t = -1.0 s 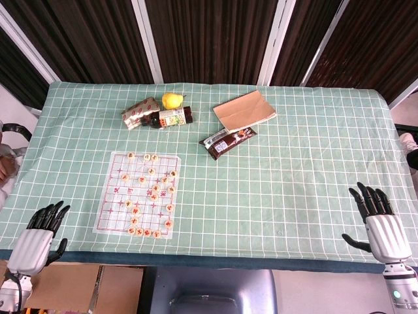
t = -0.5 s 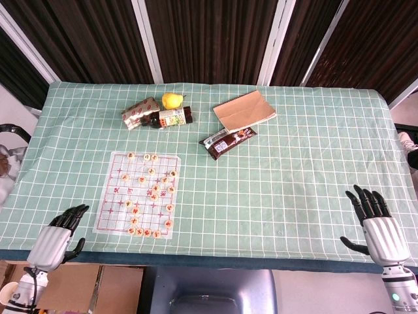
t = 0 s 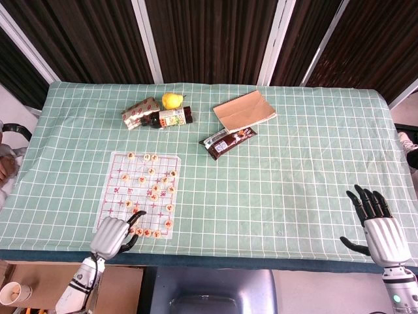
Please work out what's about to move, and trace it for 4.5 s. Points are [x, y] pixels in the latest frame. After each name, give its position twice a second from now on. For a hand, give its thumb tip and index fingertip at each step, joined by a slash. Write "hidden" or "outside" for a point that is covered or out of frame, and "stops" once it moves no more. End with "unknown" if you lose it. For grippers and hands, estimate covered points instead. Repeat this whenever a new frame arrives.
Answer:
round wooden chess piece with red character: [168, 224] [168, 224] [168, 224] [168, 224] [168, 224] [166, 223] [161, 220] stops
left robot hand: [137, 235]/[145, 213] [160, 226]/[165, 212] [168, 225]/[173, 213] [167, 229]/[171, 216] [166, 229]/[170, 218] [164, 229]/[166, 218] [159, 225]/[162, 215] [158, 228]/[161, 218] [159, 227]/[163, 216] [158, 226]/[164, 212]

